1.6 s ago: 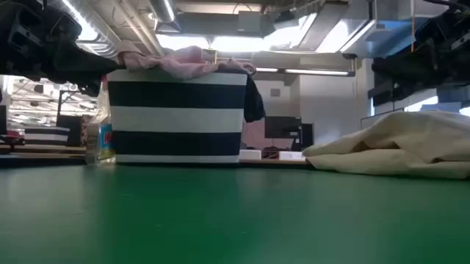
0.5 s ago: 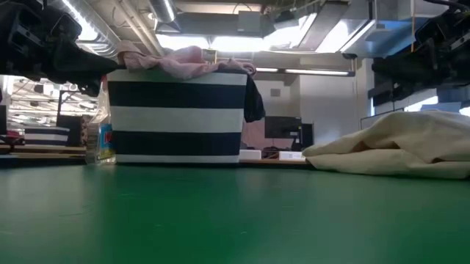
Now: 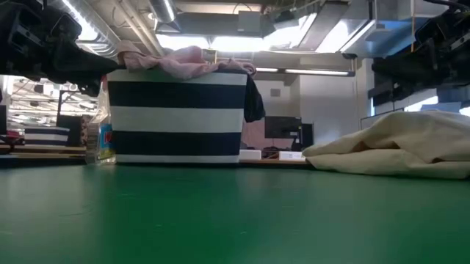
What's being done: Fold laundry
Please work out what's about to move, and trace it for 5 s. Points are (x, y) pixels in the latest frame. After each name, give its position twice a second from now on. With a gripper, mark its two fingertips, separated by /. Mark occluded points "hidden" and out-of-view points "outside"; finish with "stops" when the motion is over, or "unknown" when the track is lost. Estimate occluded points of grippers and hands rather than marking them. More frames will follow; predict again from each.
left gripper: (125, 66)/(122, 68) (125, 66)/(122, 68) (125, 66)/(122, 68) (125, 66)/(122, 68) (125, 62)/(122, 65) (126, 45)/(123, 48) (121, 29)/(119, 32) (109, 17)/(107, 19) (104, 8)/(101, 11) (103, 6)/(101, 8) (108, 11)/(105, 13)
right gripper: (372, 65)/(373, 69) (372, 65)/(373, 69) (372, 65)/(373, 69) (372, 65)/(373, 69) (371, 64)/(372, 68) (367, 60)/(369, 63) (357, 48)/(360, 51) (339, 24)/(342, 27) (275, 23)/(281, 26) (213, 33)/(223, 38) (192, 59)/(200, 62)

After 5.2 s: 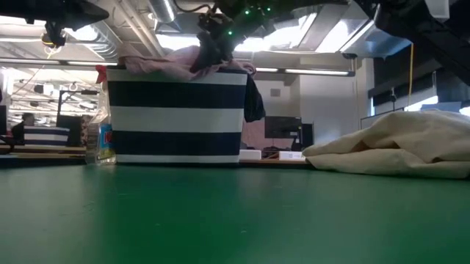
pink shirt: (187, 67) (207, 51) (228, 37) (244, 34) (250, 34) (255, 35) (255, 36) (242, 32) (322, 51) (424, 77) (391, 82)
right gripper: (190, 71)/(196, 73) (209, 15)/(215, 17) outside outside outside outside outside outside outside outside outside

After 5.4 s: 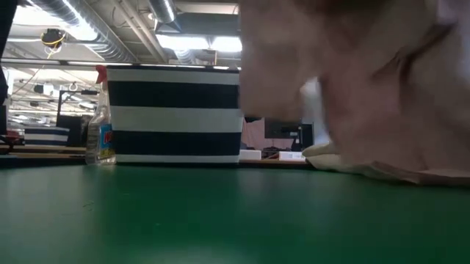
pink shirt: (363, 87) (304, 104) (276, 133) (273, 144) (273, 145) (272, 145) (270, 144) (260, 131) (253, 109) (243, 103) (236, 120)
left gripper: outside (188, 38)/(185, 40) (143, 50)/(136, 35) (133, 22)/(108, 15) (116, 110)/(96, 99) (125, 135)/(113, 130) (137, 126)/(130, 129) (117, 74)/(110, 76) (90, 25)/(82, 26) outside outside
right gripper: outside outside (235, 66)/(242, 69) (245, 57)/(276, 60) (291, 72)/(321, 61) (317, 72)/(333, 79) (333, 93)/(339, 118) (352, 121)/(363, 132) (386, 26)/(395, 28) outside outside

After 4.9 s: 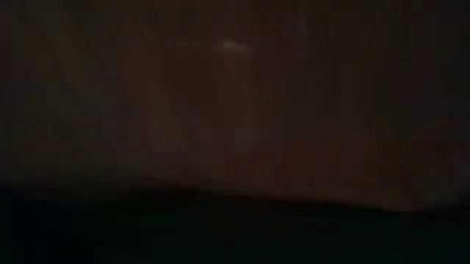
pink shirt: (235, 106) (239, 173) (239, 173) (240, 178) (241, 182) (241, 182) (241, 182) (241, 180) (241, 179) (241, 179) (227, 183)
left gripper: outside (97, 26)/(75, 32) (144, 101)/(99, 93) (138, 138)/(116, 137) (136, 148)/(127, 149) (140, 148)/(133, 148) (145, 147)/(138, 148) (147, 139)/(136, 140) (136, 91)/(116, 99) (51, 116)/(36, 122) outside
right gripper: outside (371, 31)/(397, 34) (323, 84)/(337, 97) (339, 135)/(351, 141) (338, 153)/(345, 155) (326, 147)/(334, 149) (314, 141)/(322, 143) (315, 126)/(325, 130) (339, 67)/(343, 92) (398, 98)/(408, 120) (408, 146)/(417, 154)

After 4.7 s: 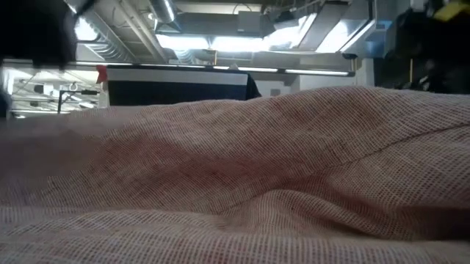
pink shirt: (241, 179) (218, 185) (214, 185) (217, 184) (224, 182) (230, 179) (231, 179) (235, 178) (240, 177) (241, 177) (237, 179)
left gripper: (7, 139)/(0, 142) outside outside outside outside (68, 65)/(38, 65) (73, 141)/(58, 142) (83, 159)/(73, 160) (94, 157)/(86, 159) (98, 159)/(92, 160) (96, 163)/(89, 164)
right gripper: (417, 128)/(427, 141) (401, 157)/(410, 163) (375, 151)/(383, 155) (366, 133)/(374, 138) (386, 110)/(392, 120) (406, 87)/(410, 102) (387, 137)/(397, 142) (370, 141)/(379, 143) (354, 129)/(362, 131) (347, 128)/(354, 130) (352, 135)/(360, 136)

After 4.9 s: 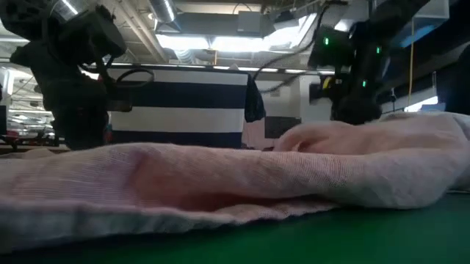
pink shirt: (238, 179) (234, 180) (231, 181) (229, 182) (228, 183) (230, 185) (232, 184) (234, 182) stops
left gripper: (94, 165)/(87, 166) (105, 155)/(97, 157) (117, 145)/(108, 147) (123, 150)/(116, 150) (117, 162)/(110, 163) (113, 165)/(106, 166) (97, 168)/(89, 169) (77, 172)/(68, 173) (57, 176)/(48, 177) (46, 177)/(37, 177) (46, 177)/(37, 177)
right gripper: (350, 139)/(357, 141) (362, 116)/(374, 119) (375, 93)/(391, 97) (427, 95)/(445, 101) (459, 148)/(468, 154) outside outside outside (415, 150)/(427, 153) (361, 142)/(375, 145) (345, 120)/(363, 128)

